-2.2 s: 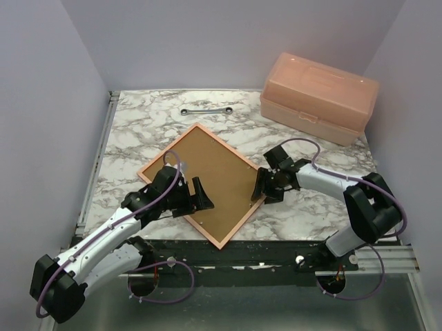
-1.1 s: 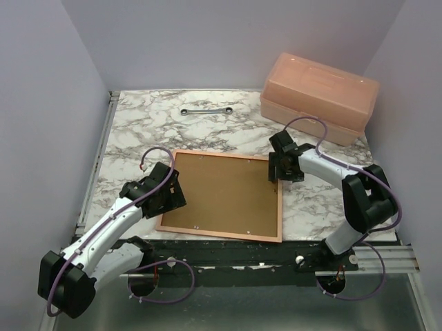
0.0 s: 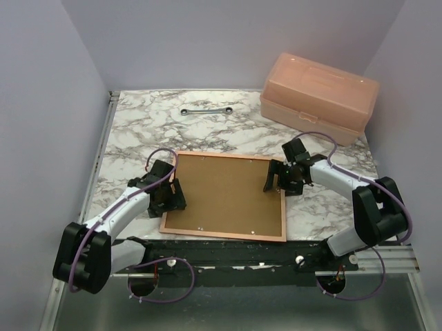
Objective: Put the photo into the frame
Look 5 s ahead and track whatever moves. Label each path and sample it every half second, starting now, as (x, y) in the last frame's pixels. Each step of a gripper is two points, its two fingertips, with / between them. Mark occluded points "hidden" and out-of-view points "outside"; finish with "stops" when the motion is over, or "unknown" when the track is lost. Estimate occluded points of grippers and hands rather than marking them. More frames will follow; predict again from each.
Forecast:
robot's right gripper: (265, 189)/(284, 194) (272, 187)/(293, 191) (261, 185)/(282, 186) (269, 184)/(290, 185) (273, 190)/(286, 190) (277, 189)/(282, 190) (277, 188)/(284, 189) (277, 186)/(286, 187) (282, 186)/(283, 186) (274, 183)/(289, 186) (274, 189)/(288, 193)

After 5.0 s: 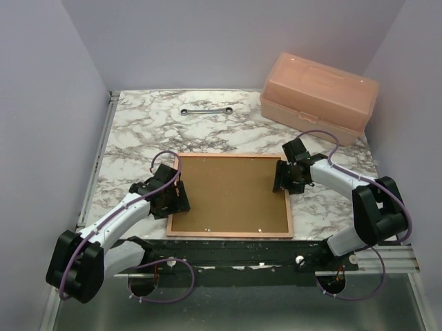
robot's left gripper: (170, 215)/(188, 209) (178, 221)/(200, 216) (172, 211)/(192, 205) (174, 209)/(190, 205) (179, 203)/(185, 201) (177, 202)/(185, 200) (176, 202)/(188, 199) (179, 199)/(184, 197) (180, 195)/(182, 194) (172, 200)/(186, 196) (177, 202)/(190, 197)

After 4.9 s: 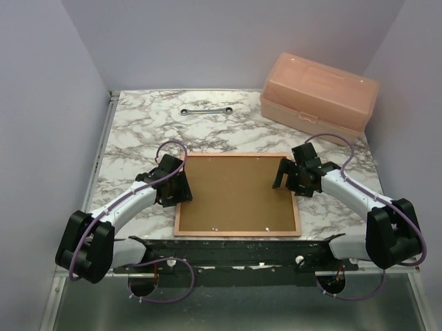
red picture frame with photo: (237, 194) (229, 190) (223, 188) (220, 187) (216, 185) (213, 181) (211, 178) (203, 177) (197, 180) (192, 180) (187, 179)
robot's left gripper: (177, 203)/(191, 198) (168, 196)/(182, 190) (165, 184)/(187, 177) (189, 195)/(208, 193) (192, 195)/(213, 196) (193, 191)/(214, 196) (202, 185)/(223, 200) (212, 190)/(228, 214) (213, 197)/(222, 215) (210, 197)/(212, 203) (203, 190)/(206, 195)
robot's right gripper: (273, 186)/(295, 194) (265, 183)/(285, 190) (266, 192)/(286, 200) (256, 196)/(276, 202) (262, 210)/(282, 215) (271, 222)/(273, 223) (268, 211)/(270, 211) (265, 200)/(266, 200) (263, 195)/(265, 196) (260, 186)/(264, 187) (259, 165)/(280, 166)

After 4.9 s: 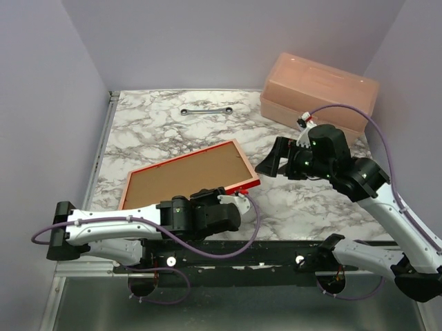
red picture frame with photo: (188, 179) (185, 179) (187, 183) (186, 191) (183, 198) (178, 193) (176, 174) (196, 172) (204, 181) (208, 186) (211, 188)
robot's left gripper: (205, 191)/(207, 197) (199, 191)/(202, 198) (199, 196)/(202, 202) (203, 199)/(206, 206) (205, 199)/(207, 206) (207, 175)/(224, 203) (219, 160)/(243, 188) (215, 172)/(238, 184) (207, 201)/(229, 201) (195, 207)/(218, 203) (184, 211)/(207, 205)
robot's right gripper: (257, 168)/(278, 170) (265, 169)/(282, 153) (258, 201)/(264, 171) (246, 197)/(247, 171) (244, 197)/(243, 186) (244, 188)/(243, 179) (234, 169)/(235, 162) (253, 167)/(256, 166) (263, 184)/(267, 185) (266, 189)/(272, 191) (267, 186)/(284, 193)

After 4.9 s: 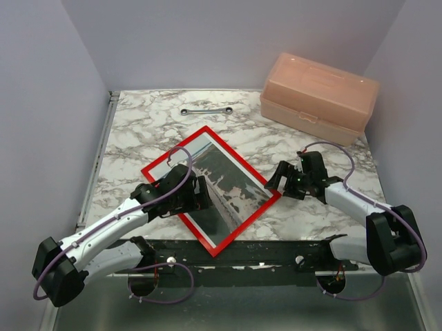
red picture frame with photo: (211, 188) (211, 188) (211, 188) (214, 188) (226, 185) (234, 184) (241, 187) (240, 186) stops
robot's left gripper: (188, 208)/(211, 203) (172, 219)/(194, 209) (176, 220)/(195, 208) (181, 214)/(201, 203) (186, 200)/(207, 192) (194, 182)/(215, 177) (200, 171)/(221, 168) (188, 172)/(211, 171) (175, 200)/(198, 194) (186, 223)/(205, 213) (198, 221)/(214, 209)
robot's right gripper: (267, 186)/(284, 193) (265, 181)/(283, 188) (256, 178)/(272, 184) (259, 183)/(274, 190) (265, 197)/(280, 205) (266, 207)/(280, 216) (248, 235)/(264, 240) (245, 223)/(267, 226) (248, 179)/(269, 182) (253, 139)/(273, 141) (257, 140)/(277, 141)

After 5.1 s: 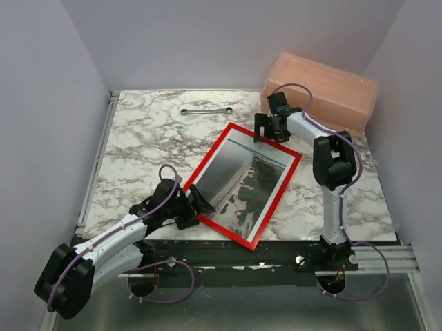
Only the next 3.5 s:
robot's left gripper: (198, 221)/(214, 209) (184, 208)/(199, 193) (179, 185)/(195, 172) (182, 172)/(201, 162) (168, 165)/(190, 155) (146, 163)/(170, 157) (138, 156)/(163, 152) (127, 151)/(152, 146)
robot's right gripper: (256, 141)/(276, 142) (260, 150)/(280, 152) (272, 175)/(293, 179) (275, 190)/(295, 196) (280, 171)/(302, 178) (293, 161)/(315, 165) (298, 160)/(320, 165) (301, 153)/(323, 158)

